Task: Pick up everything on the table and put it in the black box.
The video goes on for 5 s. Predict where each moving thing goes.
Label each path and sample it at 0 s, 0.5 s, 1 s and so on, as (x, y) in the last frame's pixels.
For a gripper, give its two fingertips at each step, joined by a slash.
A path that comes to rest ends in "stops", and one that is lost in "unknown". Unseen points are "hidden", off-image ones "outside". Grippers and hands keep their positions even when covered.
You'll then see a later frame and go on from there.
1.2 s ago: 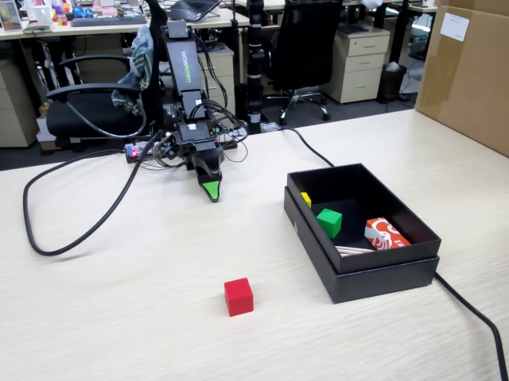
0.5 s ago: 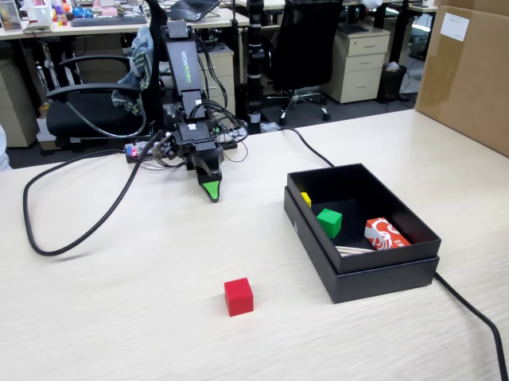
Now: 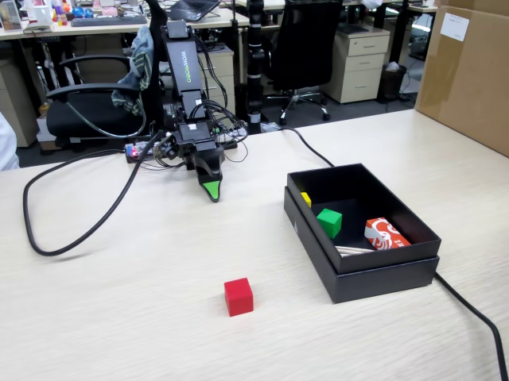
red cube: (239, 297) (239, 297) (239, 297) (239, 297) (239, 297) (239, 293) (247, 257) (258, 213) (282, 174) (342, 169) (339, 206)
black robot gripper: (215, 201)/(215, 198) (219, 194)/(223, 175) (228, 206)/(237, 199) (234, 251)/(241, 255) (236, 288)/(242, 298) (238, 289)/(244, 296) (246, 256)/(254, 262) (255, 214)/(265, 221) (277, 178)/(291, 184) (337, 173)/(356, 175) (326, 205)/(342, 207)

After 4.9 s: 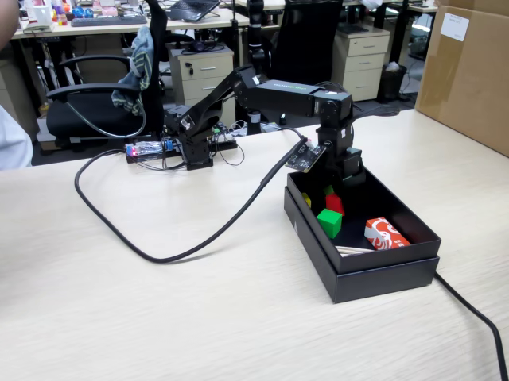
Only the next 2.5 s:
black robot gripper: (334, 206)/(350, 209) (296, 200)/(309, 198) (257, 195)/(268, 188) (219, 190)/(227, 178) (213, 200)/(216, 193) (211, 201)/(211, 198)

